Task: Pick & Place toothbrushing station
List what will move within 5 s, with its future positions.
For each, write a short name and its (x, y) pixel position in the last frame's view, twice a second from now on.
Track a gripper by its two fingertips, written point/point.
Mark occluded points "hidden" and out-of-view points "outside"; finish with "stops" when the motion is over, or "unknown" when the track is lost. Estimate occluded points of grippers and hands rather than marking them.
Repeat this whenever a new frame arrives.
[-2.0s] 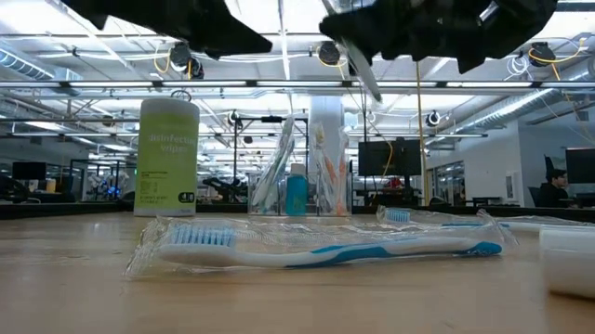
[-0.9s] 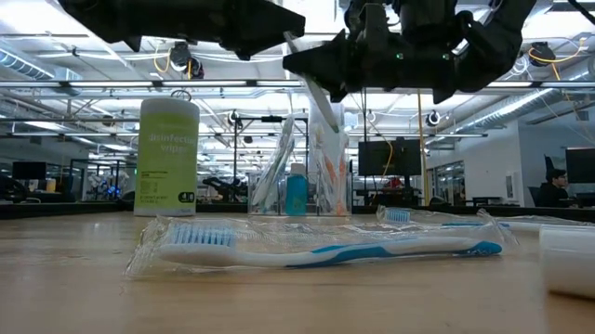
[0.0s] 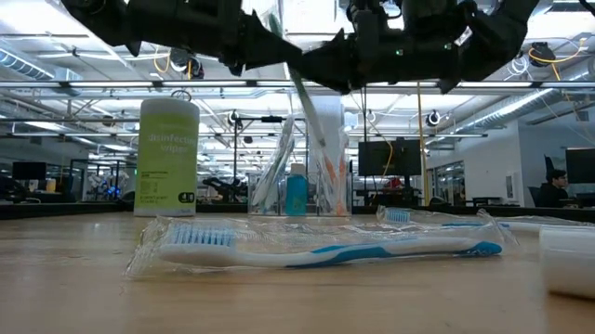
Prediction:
green wrapped toothbrush: (298, 85) (271, 92) (262, 113) (262, 147) (262, 159) stops
robot's left gripper: (301, 51)/(301, 51) (269, 78)/(271, 78) (269, 93)/(269, 93) (269, 138)/(270, 138) (268, 149)/(273, 149) (257, 134)/(268, 133) (259, 99)/(265, 93) (278, 66)/(274, 58) (283, 65)/(281, 57) (281, 68)/(281, 59) (277, 74)/(276, 63)
robot's right gripper: (289, 63)/(290, 69) (332, 85)/(334, 88) (337, 86)/(339, 89) (337, 86)/(339, 89) (337, 86)/(339, 89) (336, 84)/(338, 88) (334, 63)/(335, 70) (347, 11)/(343, 30) outside/(372, 22) outside (587, 190)/(575, 219)

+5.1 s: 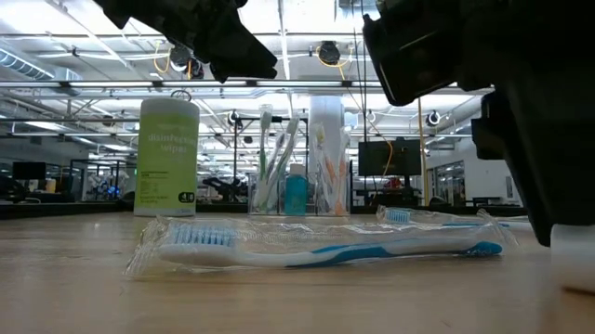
small blue mouthwash bottle: (586, 261) (589, 262) hidden hidden hidden hidden hidden hidden (558, 219) (429, 166) (299, 113)
robot's left gripper: (276, 74)/(276, 63) (276, 75)/(276, 63) (276, 75)/(276, 63) (276, 75)/(276, 63) (272, 81)/(271, 70) (272, 81)/(271, 70) (272, 82)/(271, 70) (272, 82)/(271, 70) (271, 81)/(270, 68) (242, 47)/(239, 31) (240, 41)/(238, 26)
robot's right gripper: (571, 193)/(561, 220) outside outside (531, 169)/(530, 192) outside outside outside outside (452, 148)/(461, 171) (308, 53)/(316, 58) (295, 82)/(300, 83)

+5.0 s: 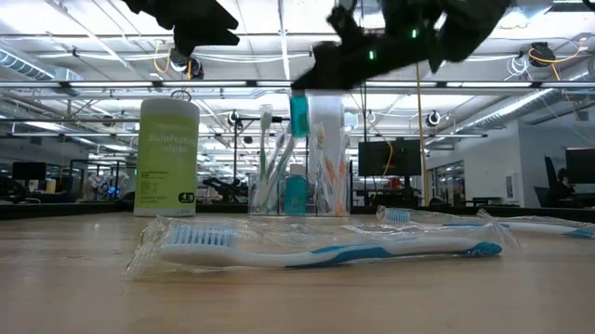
small blue mouthwash bottle: (299, 113) (300, 120) (301, 127) (301, 134) (308, 147) (310, 170) (309, 187) stops
robot's right gripper: (295, 82)/(300, 83) (307, 107)/(309, 108) (306, 121)/(307, 122) (306, 109)/(307, 110) (310, 123)/(311, 124) (313, 144)/(313, 145) (311, 161)/(312, 161) (308, 143)/(310, 143) (355, 129)/(352, 137) (424, 181)/(420, 188) (425, 220)/(418, 223)

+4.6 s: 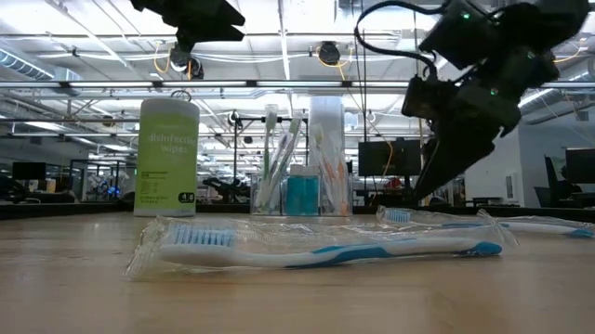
green wrapped toothbrush: (267, 158) (267, 158) (267, 158) (267, 158) (267, 158) (267, 158) (267, 158) (267, 158) (280, 158) (285, 158) (285, 158)
small blue mouthwash bottle: (311, 191) (311, 191) (311, 191) (311, 191) (311, 191) (311, 191) (311, 191) (311, 191) (324, 191) (329, 191) (329, 191)
blue wrapped toothbrush: (488, 224) (488, 224) (451, 188) (404, 144) (369, 88) (344, 72) (327, 113) (328, 150) (343, 163) stops
clear plastic organizer: (301, 194) (301, 194) (301, 194) (301, 194) (301, 194) (301, 194) (301, 194) (302, 194) (316, 194) (321, 195) (321, 195)
robot's left gripper: (244, 37)/(245, 23) (245, 36)/(246, 22) (245, 37)/(245, 23) (245, 37)/(245, 22) (245, 36)/(246, 22) (246, 32)/(248, 17) (246, 32)/(248, 17) (245, 37)/(245, 23) (245, 36)/(245, 22) (245, 36)/(246, 22) (251, 53)/(252, 39)
robot's right gripper: (420, 186)/(416, 193) (420, 228)/(412, 229) (421, 244)/(418, 243) (355, 148)/(355, 148) (342, 36)/(342, 37) (331, 33)/(331, 34) (307, 82)/(308, 82) (314, 125)/(315, 125) (336, 140)/(337, 139) (335, 143)/(342, 141) (332, 114)/(345, 109)

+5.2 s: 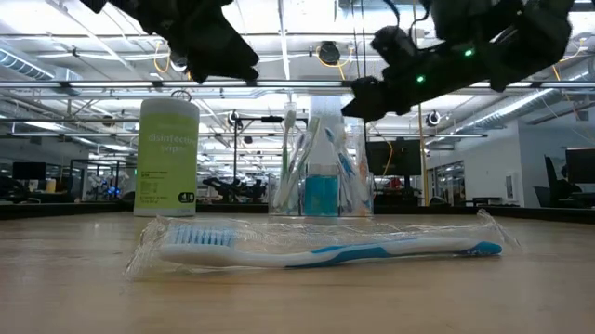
blue wrapped toothbrush: (324, 248) (324, 248) (324, 248) (331, 247) (332, 245) (311, 244) (291, 242) (296, 218) (308, 189) (321, 161) (322, 163)
robot's left gripper: (257, 75)/(256, 61) (298, 86)/(296, 58) (285, 167)/(283, 135) (231, 241)/(224, 224) (219, 282)/(215, 274) (216, 287)/(206, 293) (207, 265)/(202, 265) (232, 113)/(229, 110) (266, 126)/(264, 125) (274, 138)/(272, 136) (273, 141)/(271, 140)
robot's right gripper: (344, 113)/(355, 109) (363, 97)/(374, 102) (369, 84)/(378, 93) (374, 76)/(381, 87) (374, 76)/(381, 87) (374, 76)/(381, 87) (374, 75)/(381, 87) (376, 52)/(369, 71) (342, 90)/(334, 111) (332, 167)/(328, 169) (329, 167)/(329, 167)

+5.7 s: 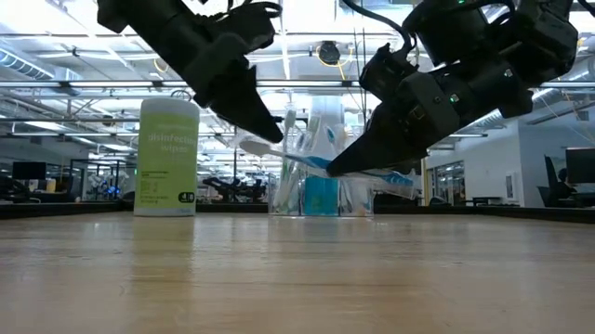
blue wrapped toothbrush: (324, 166) (321, 137) (338, 23) (321, 20) (320, 22) (315, 30) (297, 63) (279, 95) (274, 119) (273, 140) (272, 153)
robot's left gripper: (278, 140)/(280, 139) (276, 66)/(286, 45) (280, 44)/(293, 22) (298, 7)/outside (298, 13)/outside (302, 5)/outside (300, 13)/(301, 11) (275, 70)/(276, 70) (269, 95)/(269, 95) (272, 110)/(272, 110) (276, 138)/(279, 137)
robot's right gripper: (328, 168)/(328, 168) (326, 145)/(326, 144) (336, 30)/(338, 30) (321, 28)/(323, 28) (320, 27)/(321, 27) (319, 32)/(321, 32) (316, 44)/(321, 43) (340, 76)/(353, 69) (339, 77)/(352, 69) (339, 80)/(352, 72) (338, 86)/(352, 78)

